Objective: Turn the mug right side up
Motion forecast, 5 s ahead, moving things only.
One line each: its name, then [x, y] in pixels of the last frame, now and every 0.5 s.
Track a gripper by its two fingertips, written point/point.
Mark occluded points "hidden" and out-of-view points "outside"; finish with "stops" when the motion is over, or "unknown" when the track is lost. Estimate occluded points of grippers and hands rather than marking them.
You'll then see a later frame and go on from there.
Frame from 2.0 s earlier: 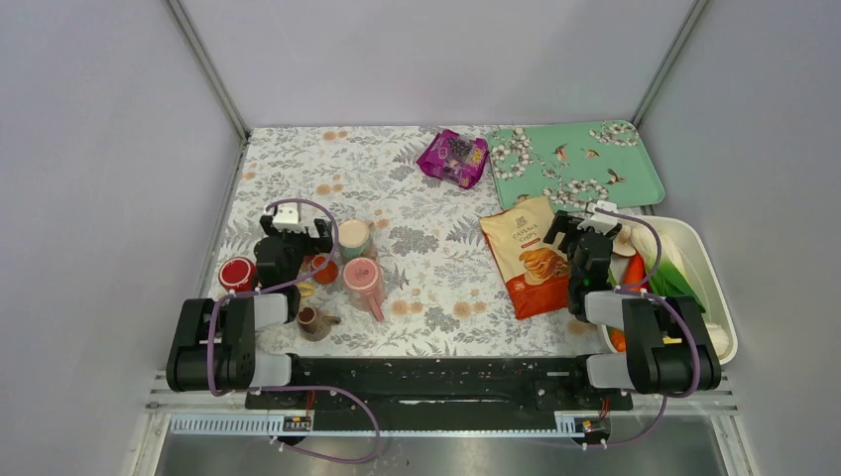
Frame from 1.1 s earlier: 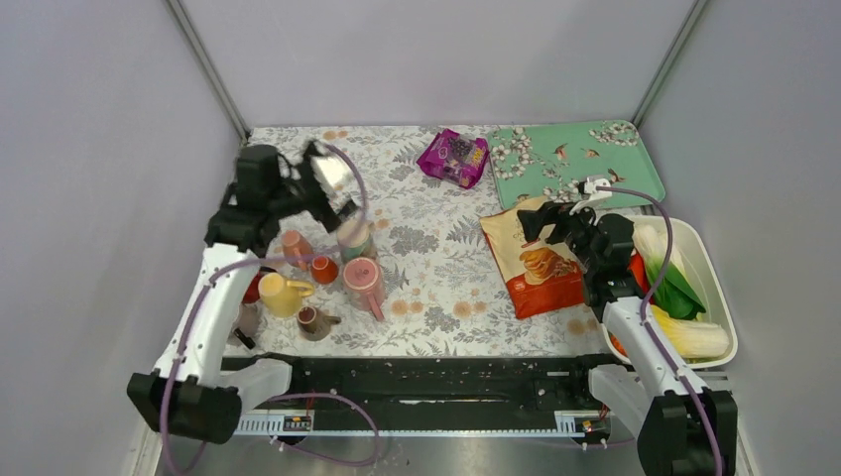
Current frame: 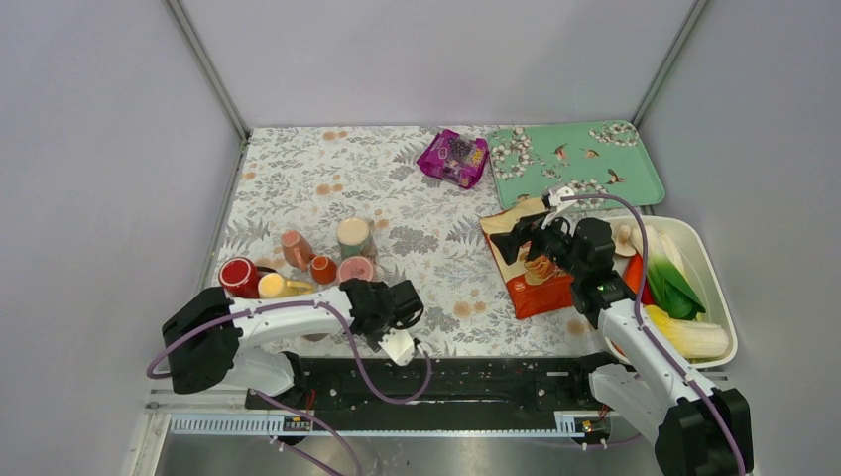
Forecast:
pink patterned mug: [357, 279] [348, 281] [381, 268] [407, 255] [424, 242] [534, 142] [640, 157] [638, 183] [641, 182] [648, 180] [652, 178]
robot's left gripper: [379, 293]/[360, 312] [377, 291]/[373, 295] [396, 240]/[399, 245] [412, 239]/[415, 243] [396, 207]/[418, 232] [336, 179]/[371, 203] [324, 200]/[356, 224] [326, 184]/[358, 210] [331, 186]/[362, 212] [360, 191]/[378, 225] [384, 204]/[402, 232]
robot's right gripper: [491, 235]/[519, 219] [490, 237]/[518, 221] [478, 244]/[502, 233] [428, 267]/[445, 253] [427, 249]/[427, 249] [528, 143]/[530, 143] [630, 145]/[632, 146] [622, 172]/[624, 173] [630, 174]/[632, 174] [618, 160]/[651, 170] [609, 138]/[649, 146]

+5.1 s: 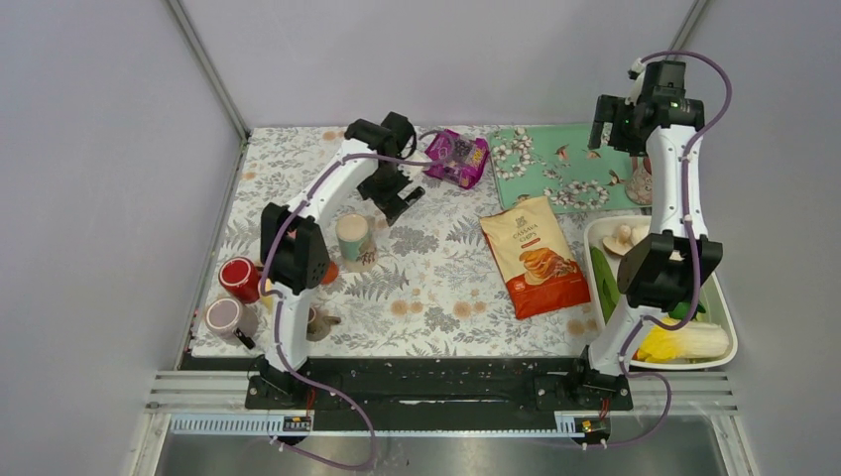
cream and green mug: [356, 239] [355, 241] [367, 234] [402, 192] [424, 165] [471, 159] [568, 154] [608, 166] [615, 172] stops
robot's left gripper: [368, 200]/[392, 224] [355, 221]/[377, 235] [371, 228]/[376, 231] [408, 159]/[413, 161] [427, 140]/[431, 142] [415, 121]/[437, 133] [360, 127]/[393, 143] [351, 158]/[382, 177] [345, 192]/[366, 217] [314, 251]/[304, 277] [308, 243]/[291, 264]
robot's right gripper: [592, 147]/[632, 153] [571, 161]/[610, 165] [561, 162]/[599, 166] [454, 186]/[477, 181] [446, 170]/[461, 162] [457, 161]/[457, 161] [562, 146]/[563, 146] [595, 169]/[596, 168] [583, 166]/[619, 164] [578, 136]/[618, 134] [565, 159]/[602, 157]

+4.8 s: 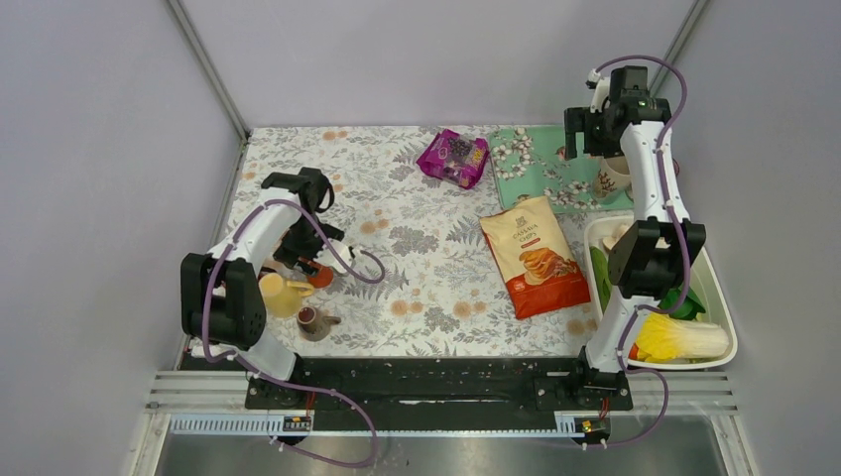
salmon mug: [297, 250] [297, 250] [297, 241] [298, 230] [342, 191] [389, 183] [418, 176] [456, 163] [568, 153] [582, 187] [588, 189]
robot's left gripper: [309, 246]/[292, 268] [310, 246]/[295, 263] [310, 235]/[304, 247] [306, 230]/[306, 233] [352, 175]/[354, 178] [410, 167]/[412, 169] [421, 153]/[423, 154] [388, 128]/[417, 140] [356, 147]/[385, 172] [347, 191]/[371, 216] [336, 229]/[347, 258]
robot's right gripper: [567, 157]/[604, 155] [567, 152]/[605, 150] [562, 158]/[599, 157] [559, 157]/[595, 156] [482, 169]/[510, 164] [422, 175]/[437, 172] [420, 172]/[424, 174] [453, 157]/[454, 157] [557, 155]/[558, 155] [572, 188]/[573, 188] [565, 186]/[593, 183]

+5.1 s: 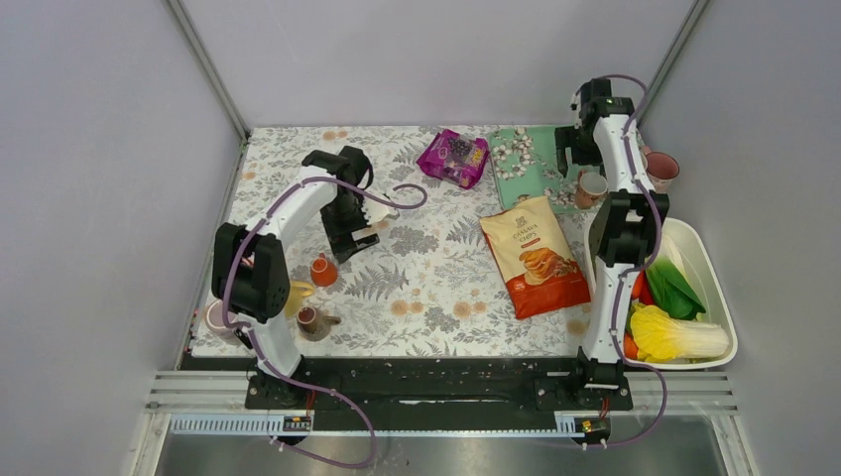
small orange cup: [323, 271] [323, 271] [323, 268] [325, 259] [335, 249] [355, 242] [371, 234] [385, 208] [395, 190] [409, 186] [445, 173]
robot's left gripper: [332, 232]/[342, 262] [323, 254]/[330, 285] [334, 251]/[323, 282] [328, 246]/[324, 265] [337, 231]/[341, 250] [353, 232]/[364, 246] [366, 227]/[379, 236] [381, 198]/[395, 201] [388, 182]/[401, 184] [401, 182]/[412, 185] [382, 177]/[403, 185]
robot's right gripper: [565, 175]/[600, 172] [555, 162]/[593, 158] [542, 185]/[578, 179] [542, 182]/[578, 176] [533, 186]/[570, 181] [471, 204]/[502, 206] [421, 204]/[441, 216] [406, 185]/[416, 208] [399, 172]/[405, 194] [397, 172]/[398, 179] [429, 167]/[430, 169]

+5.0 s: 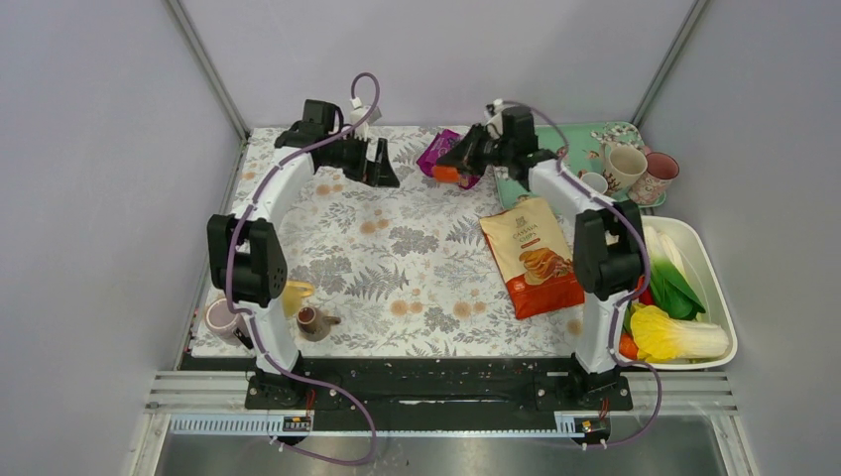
small orange cup: [448, 172] [548, 155] [560, 185] [561, 193] stops
brown mug: [314, 323] [314, 323] [314, 323] [314, 323] [314, 323] [314, 323] [315, 318] [319, 298] [361, 216] [384, 184] [390, 176]
robot's left gripper: [378, 175]/[399, 183] [350, 187]/[375, 201] [343, 200]/[368, 216] [343, 203]/[367, 221] [341, 220]/[357, 243] [342, 293]/[343, 318] [334, 309]/[334, 326] [337, 299]/[337, 301] [376, 188]/[378, 189] [404, 160]/[405, 161] [406, 148]/[408, 149]
robot's right gripper: [438, 163]/[439, 164] [537, 155]/[539, 155] [552, 184]/[555, 184] [547, 194]/[555, 194] [541, 183]/[568, 184] [526, 183]/[559, 181] [523, 188]/[556, 185] [524, 186]/[557, 183] [456, 189]/[482, 179] [398, 175]/[410, 170] [394, 182]/[397, 181]

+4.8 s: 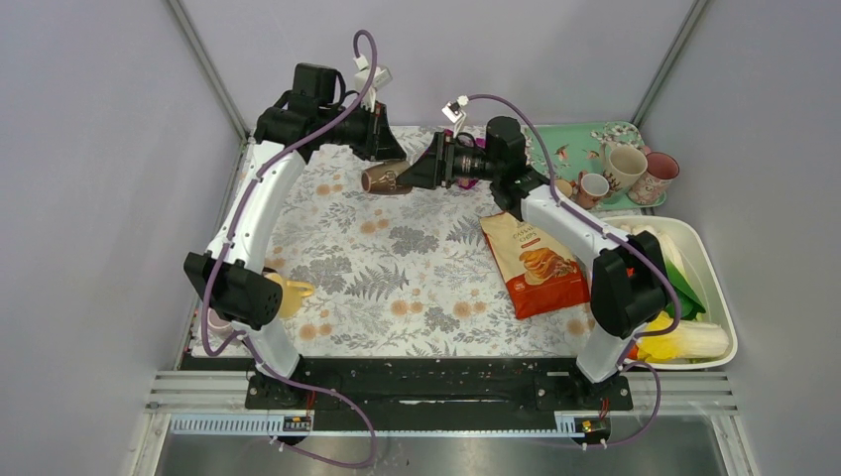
brown mug: [386, 178] [397, 172] [511, 139] [521, 178] [520, 181] [520, 181] [520, 181] [520, 181] [520, 181] hidden hidden
yellow mug: [282, 295] [282, 295] [282, 295] [282, 295] [282, 295] [282, 295] [280, 295] [295, 264] [352, 194] [382, 175] [396, 163]
robot's left gripper: [404, 154]/[406, 154] [399, 141]/[415, 150] [330, 144]/[364, 153] [326, 180]/[357, 194] [315, 222]/[334, 248] [304, 264]/[309, 290] [298, 281]/[299, 297] [312, 260]/[313, 263] [364, 172]/[367, 174] [393, 152]/[396, 153] [387, 133]/[401, 141]
robot's right gripper: [396, 180]/[404, 178] [398, 175]/[399, 175] [501, 144]/[503, 143] [514, 183]/[516, 182] [501, 191]/[520, 183] [502, 164]/[535, 150] [506, 160]/[541, 146] [506, 158]/[542, 144] [431, 177]/[457, 167] [390, 167]/[402, 166] [396, 163]/[396, 163]

